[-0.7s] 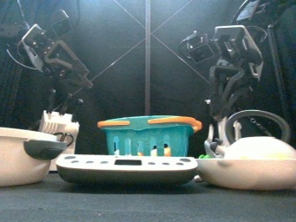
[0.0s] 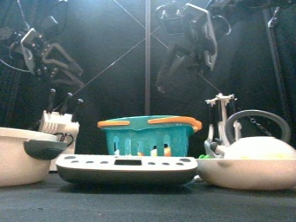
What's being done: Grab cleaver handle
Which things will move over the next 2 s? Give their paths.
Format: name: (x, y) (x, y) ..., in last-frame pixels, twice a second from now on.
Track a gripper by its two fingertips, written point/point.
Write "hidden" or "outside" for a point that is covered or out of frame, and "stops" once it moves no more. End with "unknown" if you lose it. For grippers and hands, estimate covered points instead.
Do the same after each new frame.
left gripper: (82, 72)/(83, 85) (70, 100)/(67, 110) (67, 109)/(59, 118) (68, 112)/(57, 120) (67, 112)/(57, 120)
right gripper: (159, 89)/(163, 92) (116, 81)/(122, 86) (97, 79)/(104, 85) (78, 85)/(86, 92) (58, 92)/(67, 101)

